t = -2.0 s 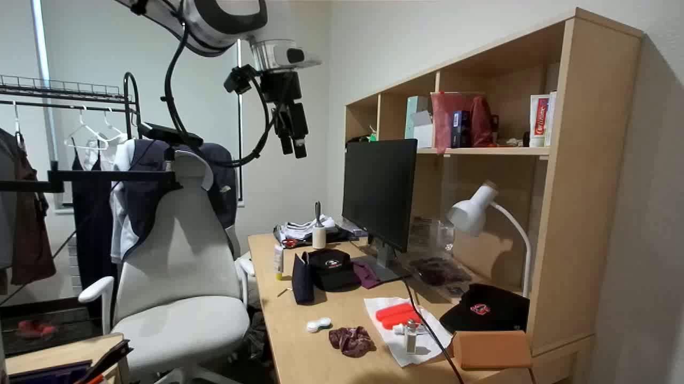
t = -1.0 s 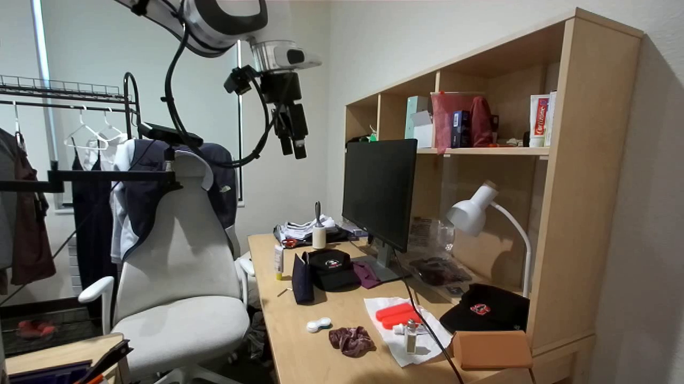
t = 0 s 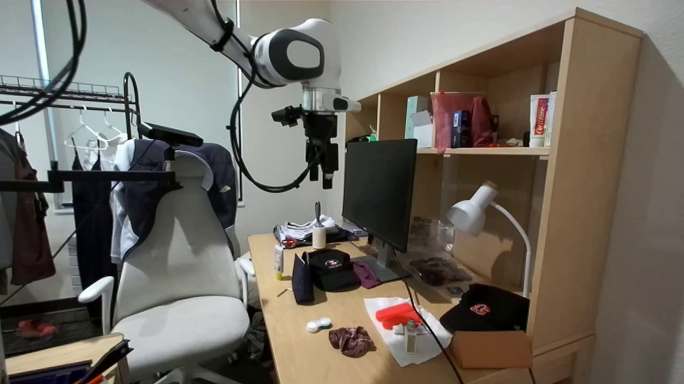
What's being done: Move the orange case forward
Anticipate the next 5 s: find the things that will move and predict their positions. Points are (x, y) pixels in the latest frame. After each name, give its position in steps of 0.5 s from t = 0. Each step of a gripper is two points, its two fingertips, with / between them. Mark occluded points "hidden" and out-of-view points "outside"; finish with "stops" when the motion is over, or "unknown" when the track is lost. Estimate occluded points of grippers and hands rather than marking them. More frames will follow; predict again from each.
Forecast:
gripper: (327, 189)/(315, 182) (330, 200)/(318, 192) (361, 257)/(346, 245) (381, 292)/(362, 276) (381, 296)/(362, 280) (379, 307)/(359, 291) (376, 323)/(354, 307) (378, 323)/(356, 308) (377, 321)/(355, 306) (379, 311)/(356, 297) (382, 300)/(359, 287)

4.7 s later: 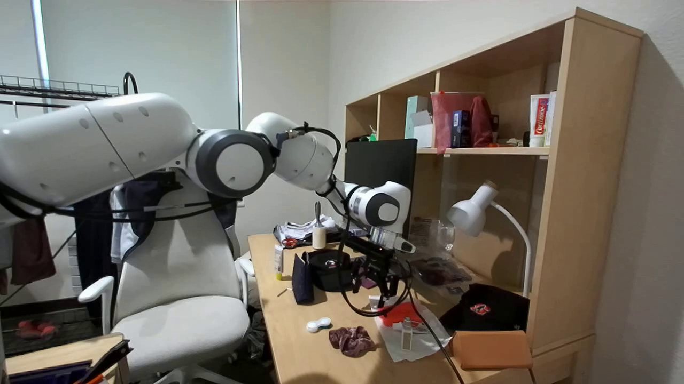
orange case: (397, 310) (397, 310) (397, 310) (397, 310) (397, 310) (397, 310) (396, 310) (395, 309) (394, 308) (388, 308) (380, 308)
gripper: (380, 308)/(357, 294) (382, 298)/(359, 284) (375, 303)/(352, 288) (378, 302)/(355, 287) (395, 305)/(372, 293) (403, 312)/(380, 299) (402, 322)/(380, 308) (404, 320)/(381, 307) (404, 316)/(382, 304) (398, 315)/(376, 302) (388, 318)/(369, 305)

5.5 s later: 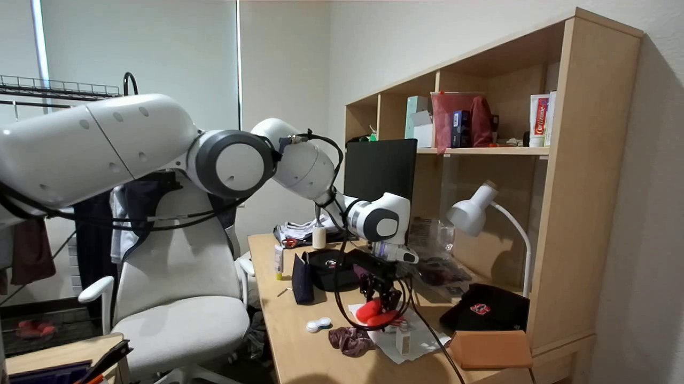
orange case: (373, 308) (372, 308) (375, 311) (370, 311) (368, 310) (364, 309) (360, 298) (343, 305) (337, 303) (333, 307) (330, 326)
gripper: (379, 319)/(369, 312) (378, 318)/(370, 312) (381, 319)/(364, 307) (377, 320)/(366, 312) (373, 319)/(364, 313) (370, 314)/(365, 311) (364, 306)/(359, 302) (346, 315)/(340, 312) (343, 310)/(338, 307) (339, 313)/(335, 309) (344, 339)/(340, 333)

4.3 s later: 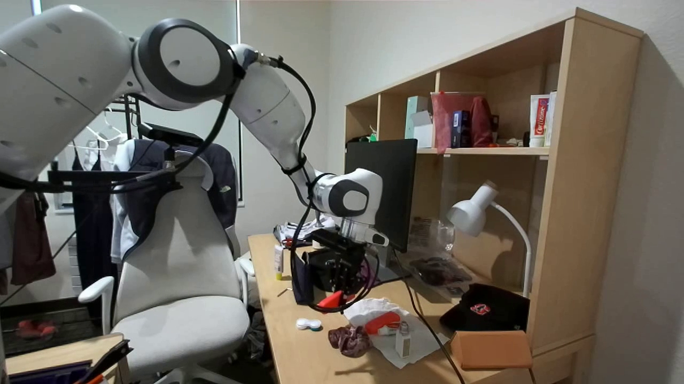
orange case: (335, 299) (332, 317) (329, 336) (325, 351) (320, 357) (323, 365) (325, 365) (325, 365) (325, 369) (328, 377) (332, 377)
gripper: (341, 306)/(336, 303) (342, 328)/(337, 323) (341, 349)/(338, 342) (330, 362)/(327, 354) (326, 366)/(322, 358) (332, 377)/(323, 356) (337, 382)/(323, 347) (331, 376)/(322, 353) (327, 370)/(323, 361) (333, 383)/(327, 369) outside/(330, 365)

